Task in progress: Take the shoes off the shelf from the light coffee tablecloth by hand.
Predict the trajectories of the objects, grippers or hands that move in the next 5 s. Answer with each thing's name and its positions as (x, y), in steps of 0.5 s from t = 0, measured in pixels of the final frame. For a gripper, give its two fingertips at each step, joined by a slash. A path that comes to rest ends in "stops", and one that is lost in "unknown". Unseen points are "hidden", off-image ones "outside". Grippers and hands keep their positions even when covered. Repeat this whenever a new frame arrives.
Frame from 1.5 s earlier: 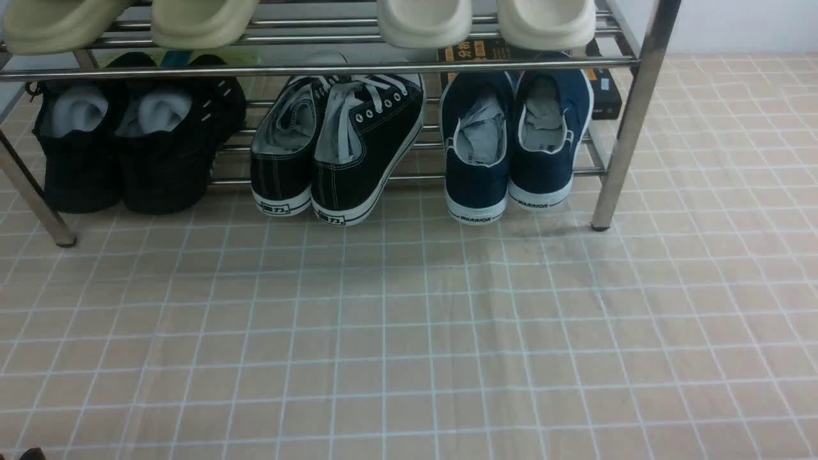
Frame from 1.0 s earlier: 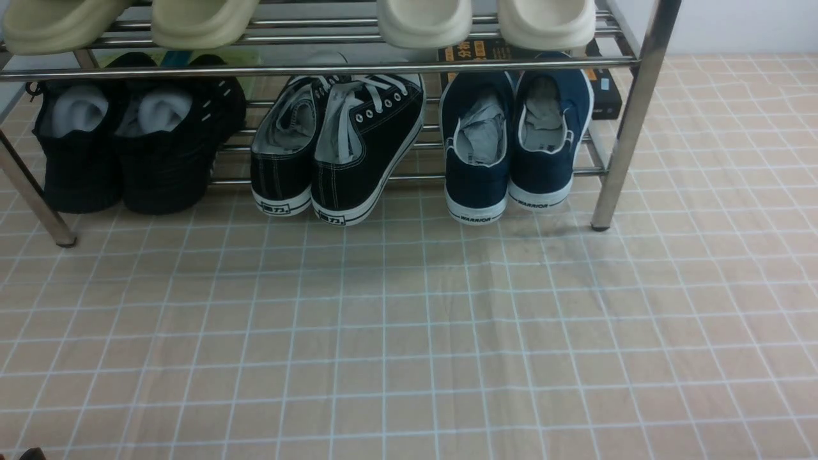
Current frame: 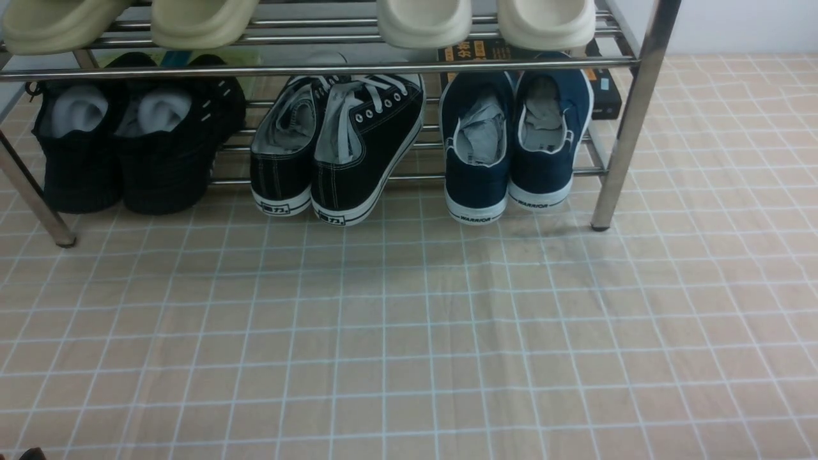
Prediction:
navy slip-on shoe: (477, 144) (477, 144) (477, 144) (477, 144) (477, 144) (477, 144) (477, 144) (492, 147) (528, 164) (545, 222) (508, 286)
robot's right gripper: outside outside outside (600, 350)/(601, 349) (514, 220)/(521, 218) (442, 165)/(478, 152) (432, 172)/(467, 156) (453, 179)/(458, 177) (493, 160)/(499, 157) (517, 275)/(523, 271) (470, 303)/(476, 300)

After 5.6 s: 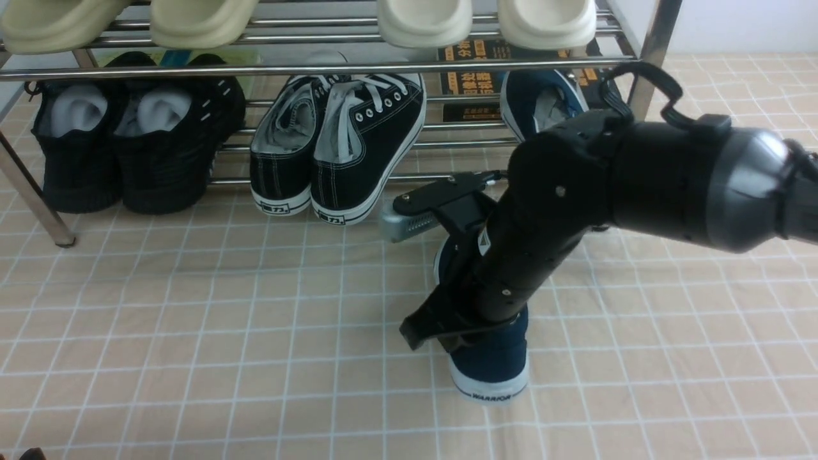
navy slip-on shoe: (483, 299) (478, 313) (474, 325) stops
navy slip-on shoe: (555, 138) (555, 138) (555, 138) (555, 138) (570, 145) (596, 156) (619, 264) (591, 274) (582, 298) stops
robot's right gripper: (447, 343)/(453, 339) (421, 354)/(450, 340) (471, 198)/(471, 198) (518, 145)/(544, 133) (520, 183)/(546, 167) (585, 191)/(588, 189) (601, 293)/(604, 291) (568, 303)/(573, 302) (535, 336)/(574, 334) (584, 251)/(585, 251) (778, 248)/(779, 248)

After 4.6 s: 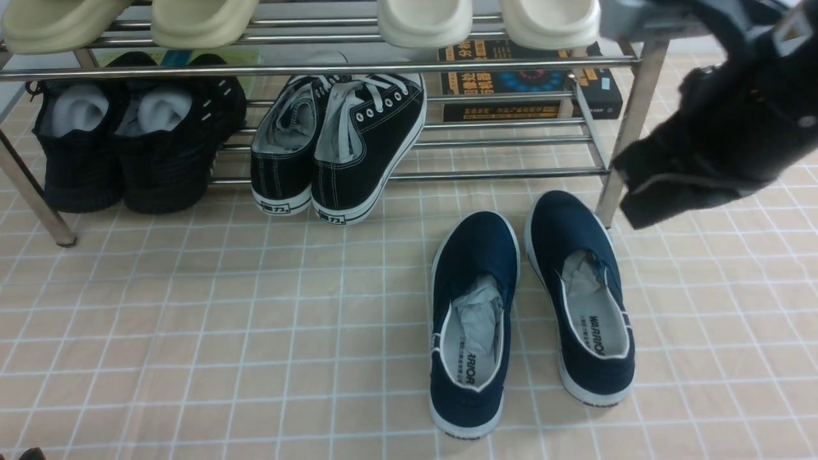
robot's right gripper: (634, 216)/(634, 216) (800, 252)/(801, 251) (793, 287)/(795, 286) (767, 346)/(770, 345) (743, 376)/(747, 373) outside outside outside outside stops

